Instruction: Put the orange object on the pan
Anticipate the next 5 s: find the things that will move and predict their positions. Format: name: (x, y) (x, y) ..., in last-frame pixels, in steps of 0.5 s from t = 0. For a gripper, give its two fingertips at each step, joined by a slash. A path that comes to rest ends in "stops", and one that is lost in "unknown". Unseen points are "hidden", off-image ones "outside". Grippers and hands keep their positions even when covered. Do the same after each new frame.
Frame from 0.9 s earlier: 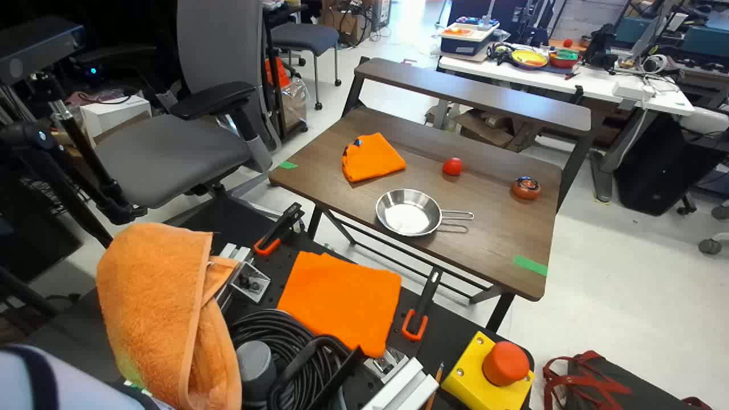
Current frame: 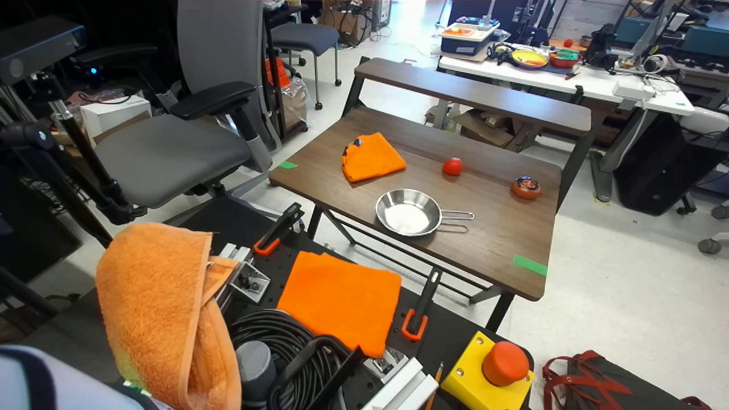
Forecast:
red-orange ball: (452, 166) (452, 166) (452, 166) (452, 166) (452, 166) (452, 166) (452, 166) (454, 169) (457, 161) (454, 144) (431, 167)
gripper: outside outside outside (518, 56)/(483, 31) (493, 123)/(467, 102) (473, 155)/(451, 136) (475, 165)/(454, 147) (467, 176)/(451, 163) (462, 173)/(452, 165) (464, 147)/(451, 140) (437, 164)/(422, 159)

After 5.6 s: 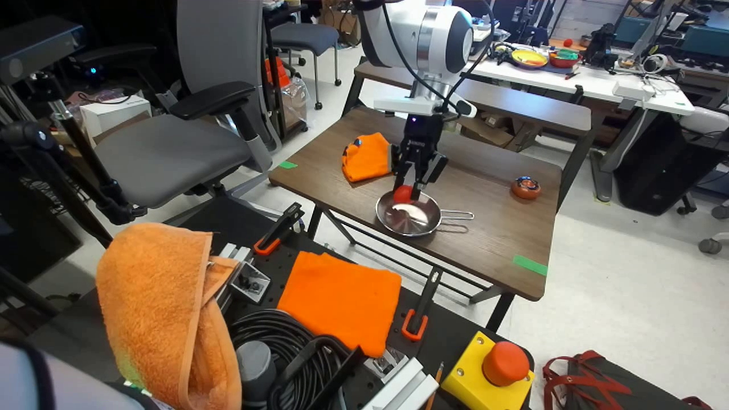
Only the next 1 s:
red-orange ball: (403, 195) (400, 213) (400, 216)
gripper: (414, 199)/(398, 194) (410, 220)/(395, 213) (415, 224)/(384, 209)

